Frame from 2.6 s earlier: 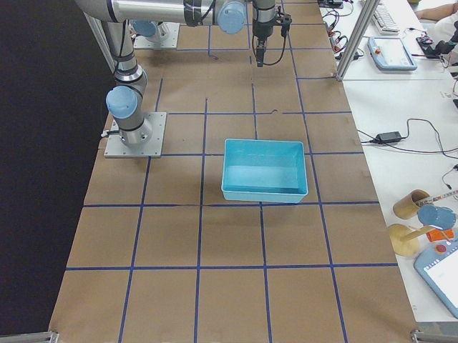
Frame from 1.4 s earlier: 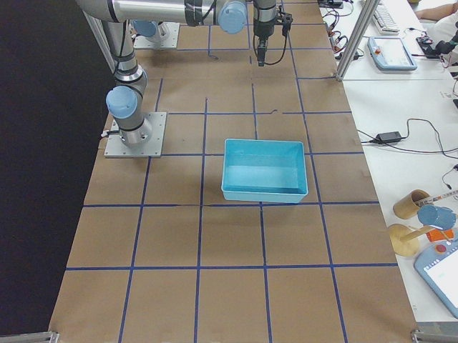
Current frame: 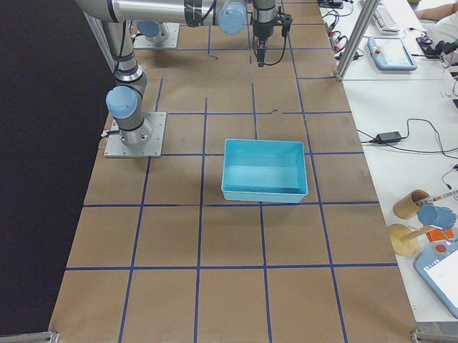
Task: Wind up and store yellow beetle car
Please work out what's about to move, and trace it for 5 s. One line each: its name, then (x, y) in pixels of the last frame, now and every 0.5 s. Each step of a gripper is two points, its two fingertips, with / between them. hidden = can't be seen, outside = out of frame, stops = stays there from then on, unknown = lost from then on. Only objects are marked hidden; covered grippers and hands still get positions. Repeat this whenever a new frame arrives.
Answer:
robot's left gripper: (270, 33)/(256, 32) (272, 38)/(258, 38) (269, 40)/(260, 40) (269, 37)/(261, 37) (266, 41)/(259, 41) (266, 43)/(259, 43) (266, 44)/(259, 44) (266, 46)/(259, 45) (267, 44)/(259, 44) stops

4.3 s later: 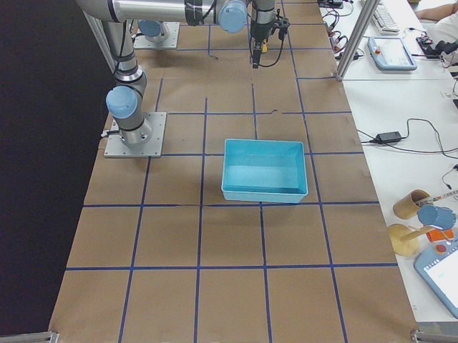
robot's left gripper: (267, 43)/(259, 43) (267, 42)/(259, 42) (266, 42)/(259, 41) (266, 40)/(259, 40) (265, 39)/(258, 39) (266, 38)/(259, 38) (266, 35)/(259, 35) stops

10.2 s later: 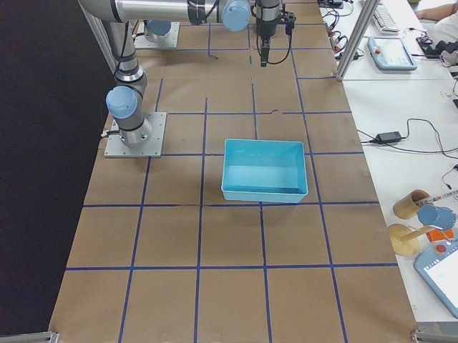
yellow beetle toy car: hidden hidden hidden (261, 64) (265, 109) (267, 135) stops
robot's left gripper: (263, 25)/(257, 25) (264, 24)/(256, 24) (265, 21)/(251, 21) (260, 10)/(246, 12) outside/(244, 1) outside stops
robot's right gripper: (264, 52)/(263, 67) (264, 51)/(264, 66) (265, 50)/(264, 65) (262, 49)/(262, 64) (259, 50)/(266, 64) (257, 55)/(272, 66) (256, 71)/(275, 78) (265, 102)/(286, 104) (267, 119)/(287, 120) (265, 128)/(284, 129) (259, 133)/(278, 135)

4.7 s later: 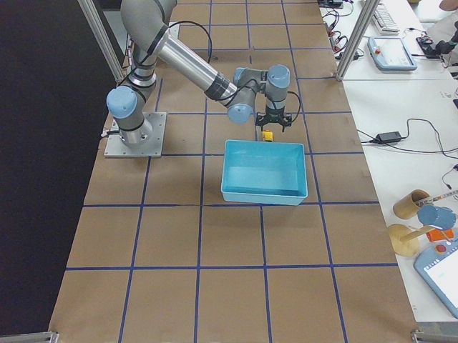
yellow beetle toy car: (268, 136) (268, 136) (267, 136) (266, 136) (270, 132) (275, 128) (278, 127) (280, 128) (282, 132) (281, 138) (273, 144)
robot's right gripper: (263, 130)/(282, 131) (257, 136)/(276, 137) (255, 138)/(274, 140) (258, 140)/(273, 141) (262, 140)/(272, 141) (269, 130)/(279, 131) (278, 117)/(288, 119) (281, 115)/(289, 122) (279, 129)/(286, 137) (279, 132)/(281, 141) (272, 139)/(271, 148)

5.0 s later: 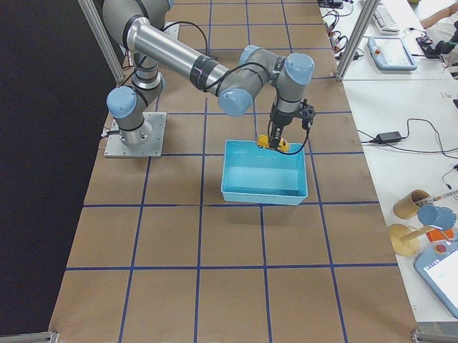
yellow beetle toy car: (273, 144) (268, 153) (263, 161) (258, 167) (253, 169) stops
robot's right gripper: (273, 138)/(271, 147) (267, 157)/(266, 166) (262, 162)/(262, 171) (257, 162)/(258, 171) (252, 164)/(252, 174) (254, 156)/(254, 175) (263, 142)/(261, 160) (269, 93)/(265, 110) (262, 59)/(258, 74) (261, 56)/(258, 71) (259, 48)/(257, 63)

